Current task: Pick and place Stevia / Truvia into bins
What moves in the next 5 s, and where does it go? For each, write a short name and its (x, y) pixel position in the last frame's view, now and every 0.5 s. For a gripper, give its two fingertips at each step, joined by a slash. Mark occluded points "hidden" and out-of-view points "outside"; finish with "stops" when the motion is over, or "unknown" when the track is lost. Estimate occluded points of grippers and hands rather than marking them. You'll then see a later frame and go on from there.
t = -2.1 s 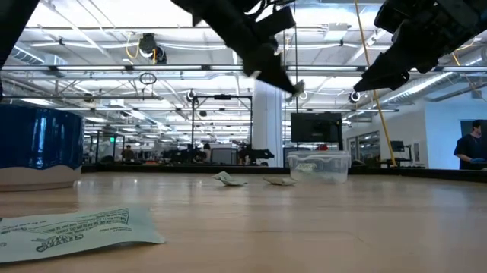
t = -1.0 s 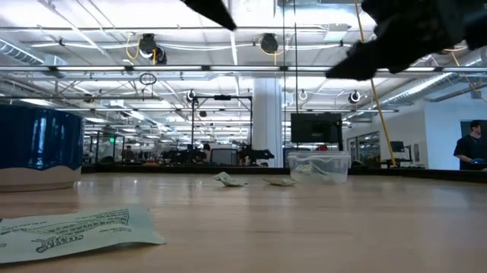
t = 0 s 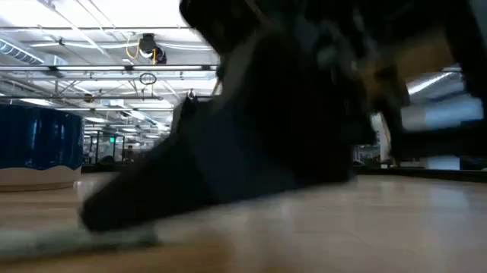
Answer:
pale green sweetener packet: (68, 240) (55, 220) (142, 176) (256, 126) (306, 128) (309, 148) (317, 170) (320, 174) stops
robot's left gripper: (202, 7)/(201, 6) (201, 7)/(200, 6) (201, 8)/(200, 7) (201, 8)/(200, 7) (201, 8)/(200, 7) (201, 7)/(200, 6) (201, 7)/(200, 6) (205, 3)/(205, 2) (203, 12)/(202, 11) (198, 33)/(197, 33) (196, 37)/(194, 37)
robot's right gripper: (144, 200)/(134, 196) (148, 258)/(148, 234) (174, 215)/(173, 214) (285, 71)/(285, 71) (314, 128)/(314, 128) (320, 139)/(320, 139) (294, 95)/(293, 97) (272, 133)/(272, 128) (282, 172)/(282, 166) (286, 175)/(287, 170) (292, 177)/(292, 176)

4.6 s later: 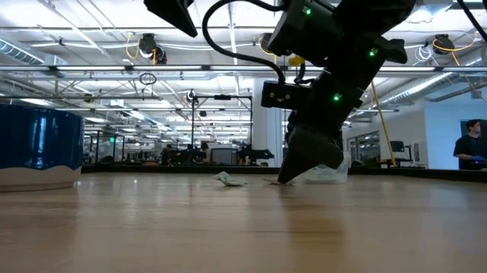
pale green sweetener packet: (279, 181) (284, 181) (294, 168) (306, 151) (307, 155) (305, 162) stops
pale green sweetener packet: (229, 180) (229, 180) (229, 180) (229, 180) (229, 180) (229, 180) (228, 179) (226, 179) (274, 124) (308, 125) (317, 155)
robot's left gripper: (197, 36)/(196, 36) (194, 34)/(192, 32) (197, 80)/(194, 79) (211, 100)/(211, 98) (226, 153)/(228, 152) (219, 164)/(222, 162) (222, 165)/(226, 163) (224, 180)/(228, 180) (262, 138)/(262, 138) (308, 106)/(308, 106) (311, 133)/(317, 132)
robot's right gripper: (287, 176)/(288, 172) (292, 176)/(292, 176) (281, 132)/(281, 132) (323, 130)/(323, 130) (312, 143)/(314, 142) (303, 135)/(305, 134) (295, 126)/(297, 127) (293, 125)/(296, 126) (317, 90)/(315, 97) (353, 87)/(355, 89) (352, 83)/(354, 85)

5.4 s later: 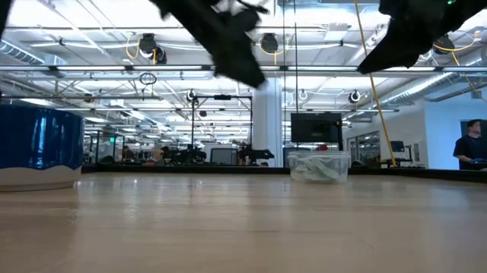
robot's left gripper: (265, 88)/(269, 85) (152, 21)/(150, 13) (129, 76)/(127, 69) (111, 45)/(106, 35) (124, 55)/(118, 45) (123, 52)/(117, 42) (126, 61)/(120, 52) stops
robot's right gripper: (361, 65)/(362, 68) (373, 43)/(371, 48) (377, 62)/(376, 66) (391, 69)/(390, 74) (394, 49)/(390, 55) (396, 52)/(391, 58) (403, 22)/(394, 31) (399, 64)/(392, 72) (399, 67)/(392, 75) (398, 63)/(391, 72) (398, 62)/(391, 71)

